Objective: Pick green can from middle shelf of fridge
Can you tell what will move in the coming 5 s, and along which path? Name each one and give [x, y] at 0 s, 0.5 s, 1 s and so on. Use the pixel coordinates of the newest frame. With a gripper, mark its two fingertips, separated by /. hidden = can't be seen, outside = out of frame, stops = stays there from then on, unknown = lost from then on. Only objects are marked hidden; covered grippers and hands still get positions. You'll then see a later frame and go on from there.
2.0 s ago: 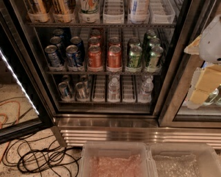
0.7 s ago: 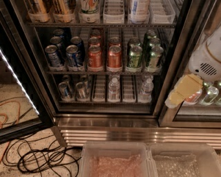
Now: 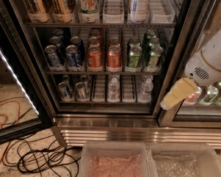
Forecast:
robot gripper: [163, 107]/[166, 96] [148, 107]/[153, 100] [137, 107]/[145, 102] [135, 104]/[144, 100] [128, 96]/[139, 96] [126, 90]/[138, 92] [125, 90]/[138, 92] [123, 85]/[138, 88] [125, 76]/[142, 79] [125, 72]/[142, 75] [125, 68]/[143, 71]

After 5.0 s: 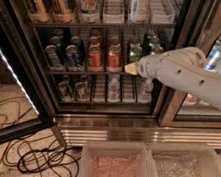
robot gripper: [125, 68]/[143, 71] [126, 67]/[144, 69] [126, 65]/[144, 67] [125, 63]/[144, 64] [125, 59]/[143, 61] [124, 57]/[143, 59] [124, 57]/[142, 58] [124, 57]/[142, 59] [125, 58]/[142, 59] [126, 58]/[142, 60] [127, 57]/[143, 59]

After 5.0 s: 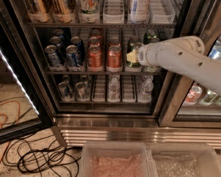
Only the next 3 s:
green soda can: [136, 56] [138, 55] [139, 57] [140, 61] [140, 64] [134, 83] [128, 102]
robot gripper: [127, 57]/[143, 59] [129, 56]/[144, 58] [130, 58]/[145, 60] [131, 61]/[145, 64] [132, 65]/[146, 67] [127, 81]/[141, 84] [122, 98]/[136, 101]

